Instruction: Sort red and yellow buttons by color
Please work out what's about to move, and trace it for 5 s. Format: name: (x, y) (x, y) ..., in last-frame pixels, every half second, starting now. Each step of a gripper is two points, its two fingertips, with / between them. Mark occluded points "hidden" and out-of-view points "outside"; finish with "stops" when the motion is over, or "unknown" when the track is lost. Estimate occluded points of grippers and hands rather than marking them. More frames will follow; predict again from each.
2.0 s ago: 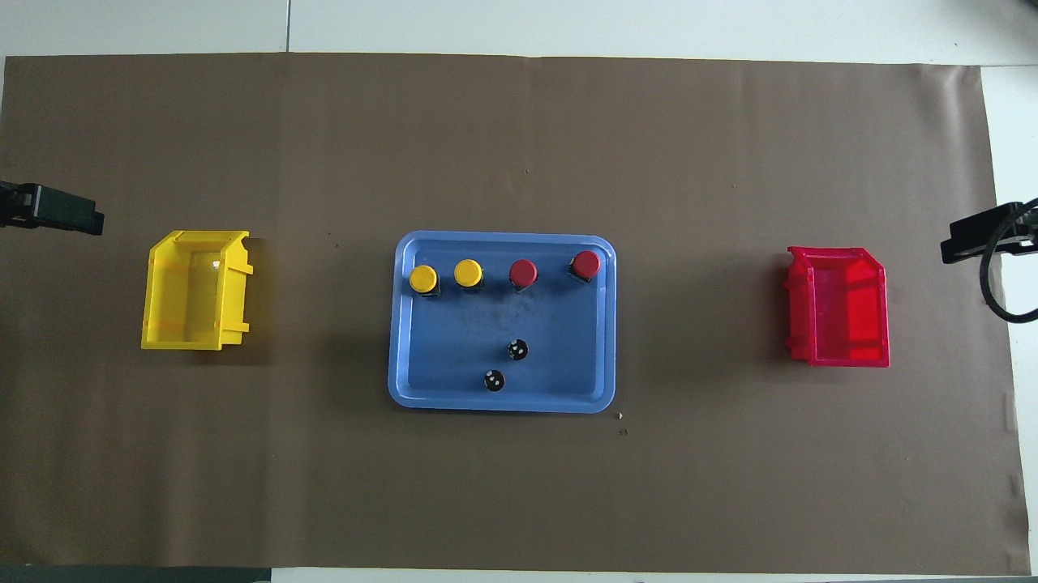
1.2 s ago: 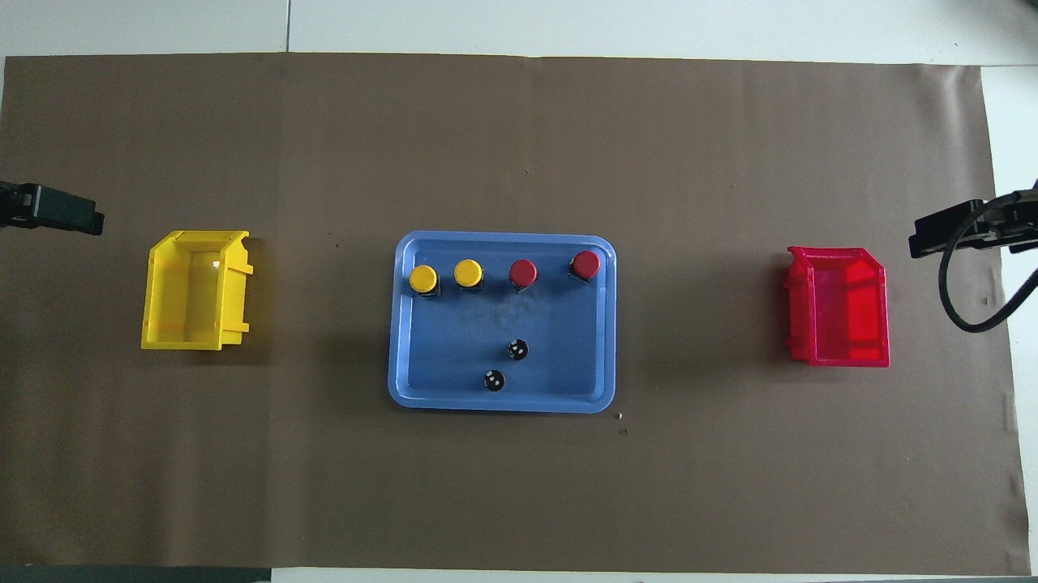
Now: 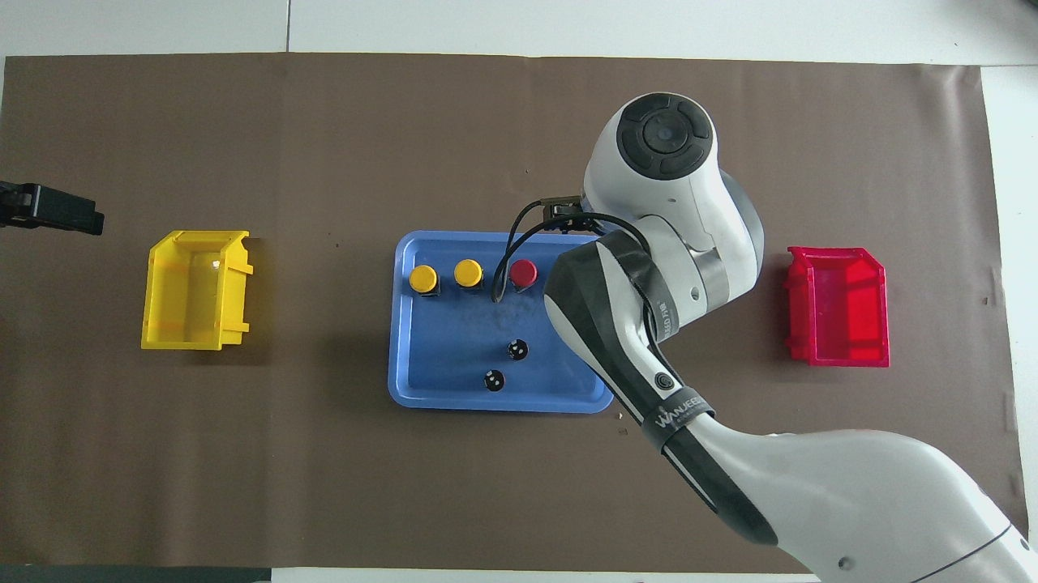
red button: hidden hidden hidden hidden hidden (854, 303) (845, 319) (846, 321) (847, 324) (847, 324) hidden
yellow button: (423, 280) (423, 280) (423, 280) (423, 280) (423, 280) (423, 280) (423, 280) (423, 280) (423, 280) (391, 282) (310, 283)
robot's left gripper: (91, 222)/(1, 215) (91, 222)/(1, 215) (92, 225)/(1, 218) (115, 234)/(25, 228) (297, 243)/(221, 245) (406, 252)/(351, 260) (432, 253)/(380, 261) (448, 268)/(401, 275) (442, 273)/(398, 280) (429, 279)/(403, 284) (315, 270)/(282, 275)
robot's right gripper: (628, 225)/(564, 227) (612, 259)/(556, 262) (602, 267)/(570, 268) (651, 235)/(623, 237) (917, 268)/(885, 274) (877, 299)/(849, 305) (867, 318)/(841, 326) (874, 319)/(833, 333) (922, 286)/(871, 304) (832, 236)/(760, 248) (723, 206)/(646, 208)

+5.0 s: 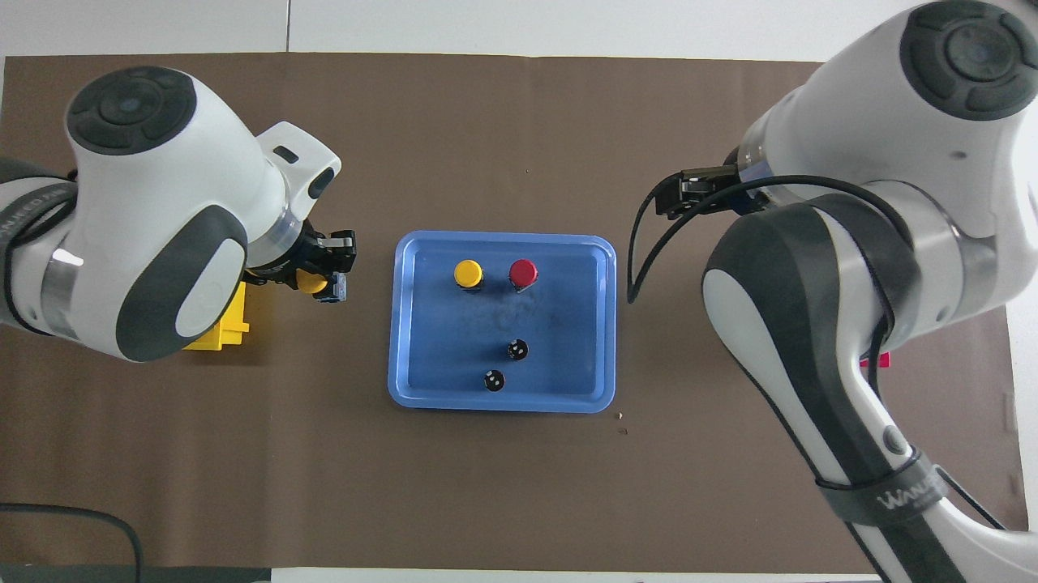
red button: (522, 274) (522, 274) hidden hidden hidden (848, 232) (845, 246) (841, 264) (838, 277) (835, 281) (834, 285)
yellow button: (319, 285) (213, 273) (177, 283) (175, 297) (190, 312) (194, 317) hidden hidden hidden hidden hidden
robot's left gripper: (324, 273)/(292, 278) (200, 260)/(167, 262) (167, 275)/(137, 276) (173, 289)/(145, 291) (195, 310)/(169, 311) (203, 305)/(160, 307) (197, 277)/(116, 271) (386, 260)/(317, 265) (490, 276)/(427, 283) (491, 265)/(432, 273) (489, 265)/(441, 273)
robot's right gripper: (737, 206)/(660, 208) (555, 231)/(490, 230) (543, 258)/(489, 256) (540, 274)/(504, 273) (573, 250)/(546, 251) (860, 225)/(829, 232) (870, 254)/(842, 263) (870, 269)/(844, 278) (858, 273)/(833, 282) (856, 279)/(820, 292) (907, 254)/(844, 275)

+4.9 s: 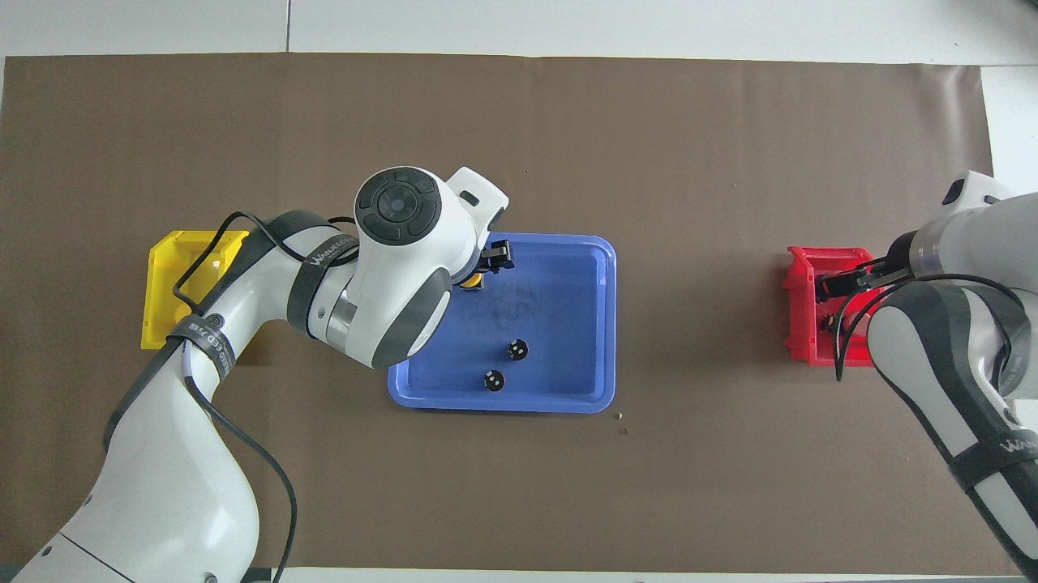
yellow button: (469, 274) (462, 273) (415, 265) (266, 231) (187, 230) (184, 248) (195, 264) stops
robot's left gripper: (491, 265)/(437, 273) (478, 267)/(453, 272) (420, 254)/(391, 257) (253, 216)/(223, 219) (188, 214)/(159, 219) (181, 237)/(154, 242) (197, 254)/(171, 259) (198, 246)/(157, 253) (162, 208)/(91, 214) (85, 208)/outside unknown
robot's right gripper: (891, 261)/(831, 281) (1008, 236)/(925, 252) outside/(994, 258) outside/(993, 255) outside/(997, 255) outside/(995, 253) outside/(983, 251) outside/(981, 251) outside/(970, 250) outside/(963, 248) unknown

